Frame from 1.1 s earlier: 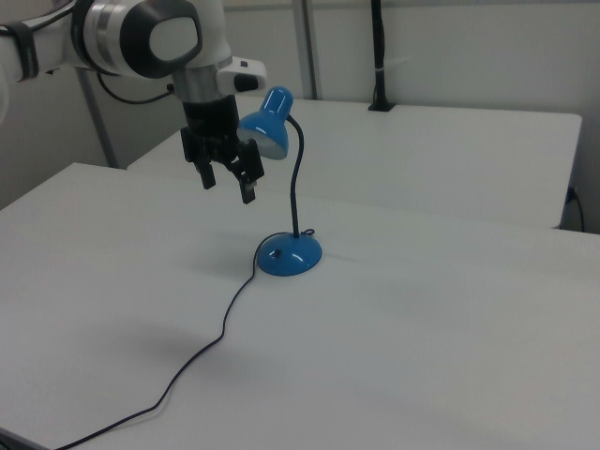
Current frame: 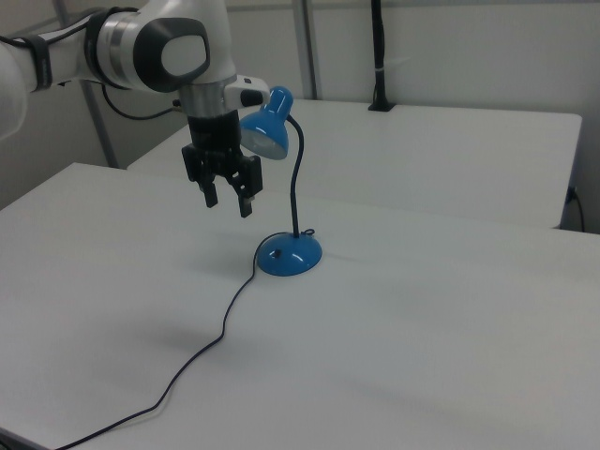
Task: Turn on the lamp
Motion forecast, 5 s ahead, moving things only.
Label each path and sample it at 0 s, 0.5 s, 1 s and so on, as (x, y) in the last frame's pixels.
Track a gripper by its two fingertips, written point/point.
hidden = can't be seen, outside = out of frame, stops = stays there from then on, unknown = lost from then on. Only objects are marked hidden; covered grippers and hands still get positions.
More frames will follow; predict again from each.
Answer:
gripper: (247, 214)/(214, 205) (254, 228)/(253, 228) (261, 245)/(260, 245) (272, 243)/(272, 243) (275, 247)/(275, 247) (274, 247)/(273, 247) (276, 246)/(275, 246) (279, 236)/(279, 236) (281, 242)/(280, 242) stops

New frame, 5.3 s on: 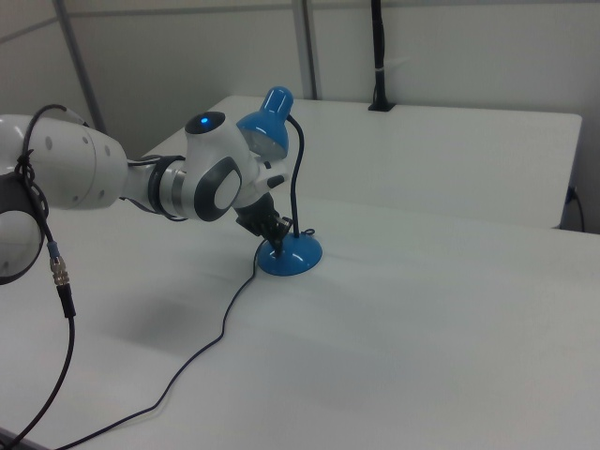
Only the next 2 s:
gripper: (280, 246)/(280, 246) (281, 247)/(280, 247) (281, 247)/(280, 247) (244, 235)/(243, 235) (204, 218)/(179, 212)

